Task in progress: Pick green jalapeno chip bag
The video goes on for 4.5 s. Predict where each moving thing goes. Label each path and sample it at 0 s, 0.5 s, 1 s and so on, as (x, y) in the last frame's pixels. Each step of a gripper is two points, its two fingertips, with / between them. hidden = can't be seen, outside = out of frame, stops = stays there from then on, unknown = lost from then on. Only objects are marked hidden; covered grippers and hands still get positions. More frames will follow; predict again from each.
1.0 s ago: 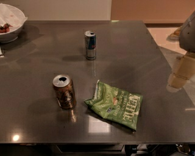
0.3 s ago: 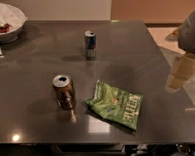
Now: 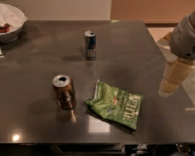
green jalapeno chip bag: (115, 105) (115, 105) (115, 105) (115, 105) (115, 105) (115, 106) (118, 104) (120, 96) (123, 78) (127, 59)
robot gripper: (158, 44)/(163, 95) (141, 53)/(150, 103) (129, 62)/(140, 112) (123, 72)/(134, 119) (120, 78)/(132, 125) (119, 89)/(126, 120) (121, 93)/(124, 108) (123, 89)/(125, 96) (126, 73)/(127, 78) (130, 55)/(132, 60)

